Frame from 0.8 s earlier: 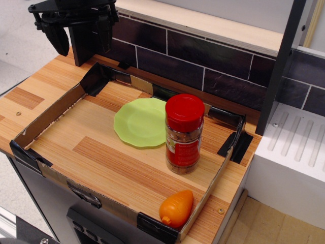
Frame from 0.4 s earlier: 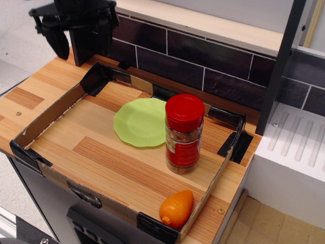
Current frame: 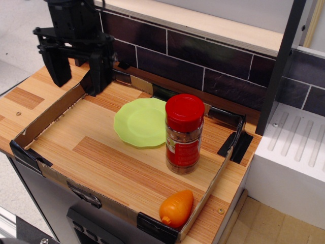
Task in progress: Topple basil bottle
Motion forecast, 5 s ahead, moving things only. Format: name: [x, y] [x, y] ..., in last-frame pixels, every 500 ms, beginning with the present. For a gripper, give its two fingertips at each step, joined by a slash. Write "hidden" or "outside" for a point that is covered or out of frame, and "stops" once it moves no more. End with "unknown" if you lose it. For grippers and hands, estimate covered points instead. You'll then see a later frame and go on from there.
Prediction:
red-capped basil bottle: [184, 133] [184, 133] [184, 133] [184, 133] [186, 133] [191, 131] [194, 132] [195, 133] [188, 133] [181, 138] [161, 143]
black robot gripper: [61, 84]/[101, 90] [96, 104]/[128, 119] [127, 116]/[158, 137] [152, 115]/[187, 135] [160, 113]/[197, 132] [168, 111]/[205, 129] [172, 111]/[206, 130] [172, 111]/[202, 130] [162, 112]/[186, 127] [143, 136]/[159, 153] [116, 153]/[130, 172]

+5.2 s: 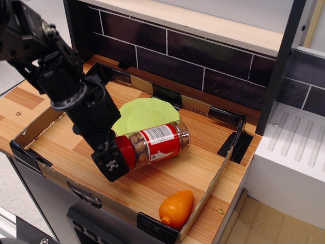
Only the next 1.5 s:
light green plate: [146, 123] [140, 117] stops
black robot gripper: [106, 158]/[119, 178] [101, 142]/[126, 160] [101, 119]/[132, 127] [106, 87]/[145, 89]

